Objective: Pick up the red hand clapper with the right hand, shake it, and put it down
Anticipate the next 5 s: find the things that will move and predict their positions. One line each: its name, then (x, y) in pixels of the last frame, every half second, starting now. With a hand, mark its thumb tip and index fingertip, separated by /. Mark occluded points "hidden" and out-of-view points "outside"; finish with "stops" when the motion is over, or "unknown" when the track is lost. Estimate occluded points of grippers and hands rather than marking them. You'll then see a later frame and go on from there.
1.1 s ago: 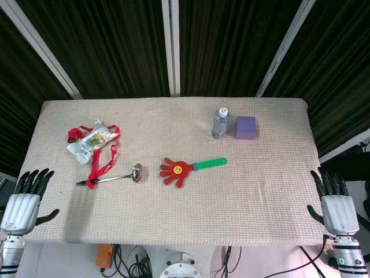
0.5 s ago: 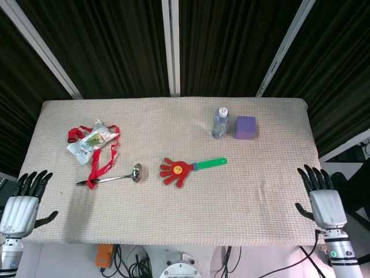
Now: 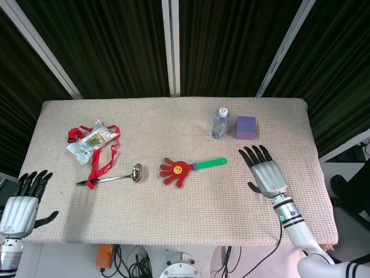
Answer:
red hand clapper with green handle: (190, 170) (190, 170) (190, 170) (190, 170) (189, 169) (190, 167) (193, 165) (196, 151) (195, 153) (202, 162) (200, 156)
left robot hand: (58, 212)/(52, 173) (55, 213)/(49, 174) (51, 211)/(43, 172) (46, 211)/(38, 171) (47, 210)/(39, 171) (49, 213)/(40, 173) (52, 213)/(44, 173) stops
right robot hand: (249, 183)/(239, 150) (207, 179)/(196, 152) (195, 173)/(189, 153) (191, 173)/(186, 158) (190, 173)/(186, 159) (190, 170)/(187, 162) (193, 169)/(192, 159) (201, 160)/(203, 149) (198, 162)/(200, 150) (202, 165)/(200, 156) (201, 162)/(200, 151)

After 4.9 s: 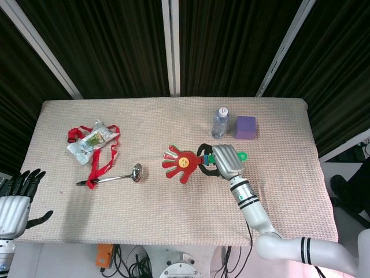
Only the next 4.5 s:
red hand clapper with green handle: (199, 161) (201, 141) (204, 147) (207, 164) (207, 156) (212, 134) (202, 145) (206, 159) (201, 168) (198, 174)
right robot hand: (199, 164)/(198, 155) (205, 156)/(207, 142) (209, 160)/(208, 146) (208, 167)/(204, 158) (208, 162)/(205, 152) (214, 151)/(217, 138) (209, 156)/(210, 142) (207, 163)/(204, 153) (201, 171)/(200, 163) (212, 176)/(211, 149)

